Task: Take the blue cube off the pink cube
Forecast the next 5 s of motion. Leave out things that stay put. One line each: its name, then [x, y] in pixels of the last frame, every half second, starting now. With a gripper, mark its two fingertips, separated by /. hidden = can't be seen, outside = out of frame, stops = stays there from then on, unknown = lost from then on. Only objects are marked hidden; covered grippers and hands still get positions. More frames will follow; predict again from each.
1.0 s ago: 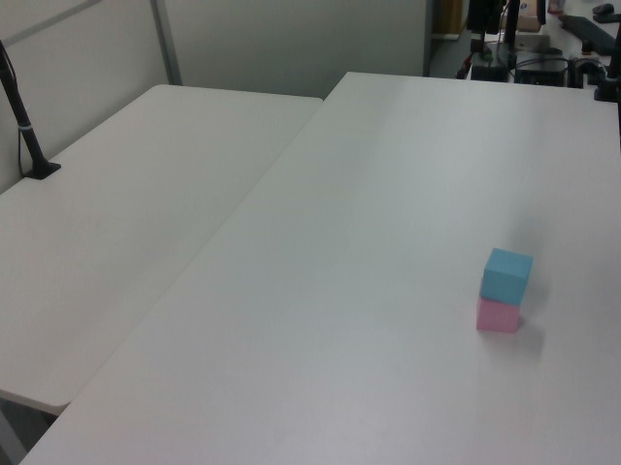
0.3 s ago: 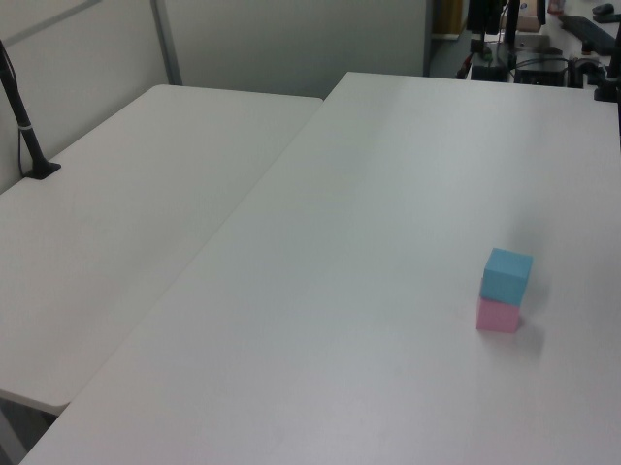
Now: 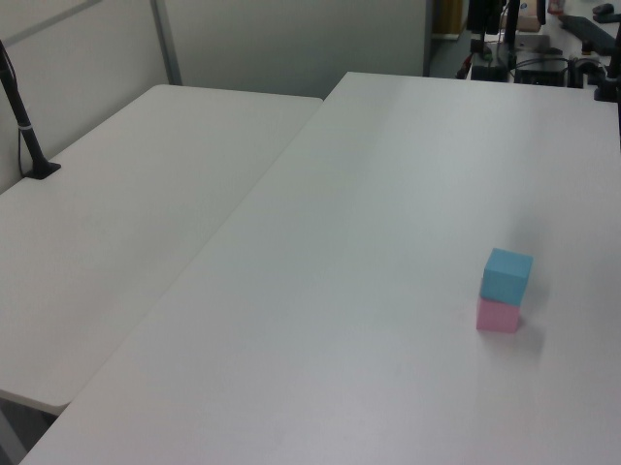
blue cube: [506, 277] [506, 277] [506, 277] [506, 277] [506, 277] [506, 277] [500, 269] [459, 203] [437, 171] [426, 193] [425, 196]
gripper: [493, 35]/[478, 52] [499, 39]/[493, 57] [492, 93]/[496, 115] [502, 187]/[503, 207] [515, 243]/[516, 271] [508, 253]/[506, 284] [505, 267]/[503, 287] [460, 194]/[457, 208] [439, 165]/[435, 177] [429, 186]/[426, 199] [430, 174]/[421, 195]

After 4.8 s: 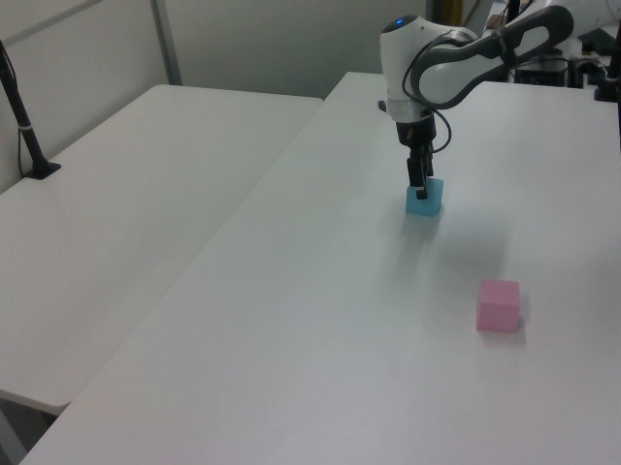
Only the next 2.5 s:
gripper: [430, 178]/[425, 199] [434, 131]/[418, 152] [493, 57]/[471, 72] [496, 43]/[487, 58] [487, 37]/[473, 52] [487, 37]/[473, 53]

